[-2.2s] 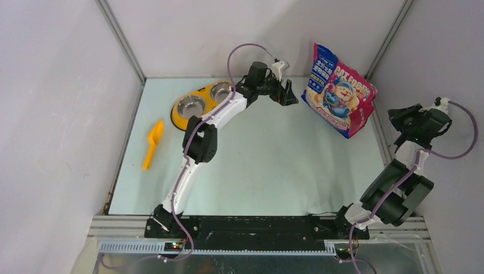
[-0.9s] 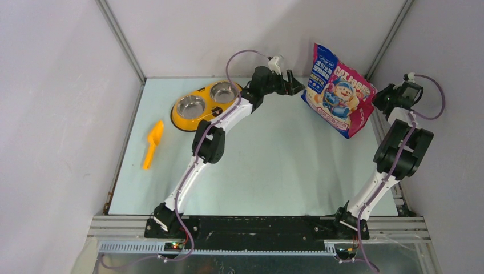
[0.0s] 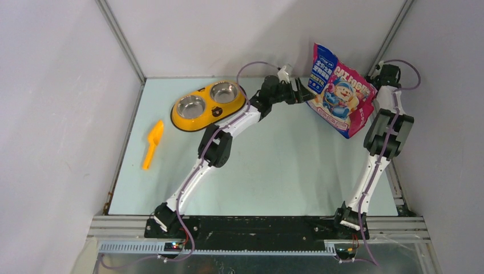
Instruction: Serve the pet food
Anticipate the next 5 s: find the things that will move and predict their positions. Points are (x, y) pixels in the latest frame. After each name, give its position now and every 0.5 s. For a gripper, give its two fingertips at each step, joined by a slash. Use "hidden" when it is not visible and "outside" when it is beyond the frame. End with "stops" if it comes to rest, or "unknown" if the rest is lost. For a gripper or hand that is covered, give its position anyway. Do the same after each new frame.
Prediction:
pink and blue cat food bag: (340, 92) (340, 93) (339, 93) (330, 96) (318, 100) (299, 108) (290, 111) (289, 113) (287, 116) (284, 119) (281, 122)
robot's left gripper: (305, 97)/(315, 96) (307, 100)/(317, 98) (314, 105)/(324, 104) (315, 111)/(325, 109) (298, 118)/(309, 115) (277, 123)/(289, 122) (275, 135)/(287, 135) (276, 136)/(288, 136) (274, 139)/(287, 139) (259, 141)/(272, 142) (233, 127)/(246, 132)
robot's right gripper: (352, 97)/(352, 97) (349, 98)/(349, 98) (347, 99)/(347, 99) (342, 101)/(342, 101) (327, 103)/(327, 103) (307, 112)/(307, 112) (298, 109)/(299, 109) (291, 110)/(292, 110) (290, 115)/(290, 115) (287, 132)/(288, 132) (296, 127)/(301, 128)

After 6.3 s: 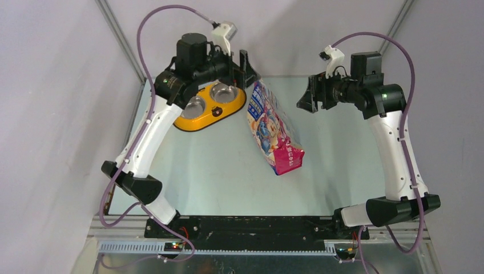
robot's left gripper: (240, 69)/(259, 76) (232, 87)/(248, 89) (247, 96)/(263, 103) (258, 104)/(274, 112) (263, 108)/(278, 116) (264, 109)/(279, 117) (265, 111)/(278, 117) stops
robot's right gripper: (297, 105)/(311, 98) (283, 114)/(296, 106) (280, 120)/(290, 114) (279, 124)/(288, 119) (280, 123)/(289, 118) (285, 120)/(295, 115) (284, 116)/(294, 111) (279, 117)/(289, 113) (277, 118)/(286, 114) stops

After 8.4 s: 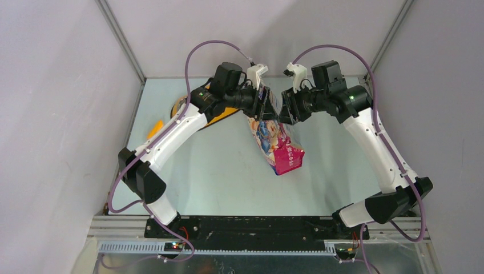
robot's left gripper: (269, 112)/(278, 118) (268, 112)/(278, 117) (269, 113)/(279, 118) (270, 114)/(280, 119) (270, 114)/(279, 120) (265, 114)/(276, 119) (259, 108)/(270, 113) stops
robot's right gripper: (278, 120)/(284, 116) (279, 120)/(285, 116) (282, 118)/(288, 112) (283, 116)/(290, 110) (283, 117)/(290, 110) (286, 116)/(294, 109) (284, 118)/(293, 108) (281, 114)/(291, 103) (284, 120)/(292, 112) (289, 124)/(293, 120) (288, 122)/(288, 122)

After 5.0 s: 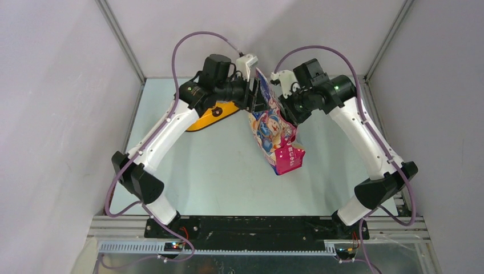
robot's left gripper: (259, 102)/(270, 108) (253, 81)/(268, 98) (257, 92)/(270, 107) (260, 107)/(276, 109) (266, 111)/(281, 111) (273, 110)/(279, 110) (276, 110)/(276, 110) (276, 110)/(276, 110) (274, 111)/(275, 111) (273, 110)/(273, 110) (268, 108)/(272, 108)
robot's right gripper: (288, 122)/(288, 122) (286, 122)/(286, 122) (286, 122)/(286, 122) (286, 121)/(286, 121) (286, 121)/(286, 121) (287, 121)/(287, 121) (290, 118)/(290, 118) (283, 112)/(287, 109) (278, 109)/(279, 107) (285, 104)/(285, 104) (286, 103)/(286, 103)

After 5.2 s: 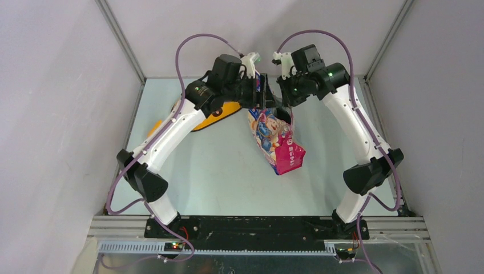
robot's left gripper: (264, 104)/(278, 105) (266, 101)/(279, 103) (269, 102)/(273, 102) (270, 102)/(270, 102) (263, 102)/(263, 102) (255, 101)/(271, 103) (255, 87)/(275, 90) (256, 89)/(277, 93) (258, 85)/(278, 90) (262, 85)/(279, 89) (259, 90)/(276, 94)
robot's right gripper: (284, 104)/(284, 104) (283, 105)/(283, 105) (284, 105)/(284, 105) (286, 103)/(286, 103) (289, 102)/(289, 102) (282, 100)/(289, 96) (277, 98)/(285, 94) (275, 96)/(282, 92) (275, 92)/(281, 89) (276, 94)/(280, 92) (276, 97)/(280, 94)

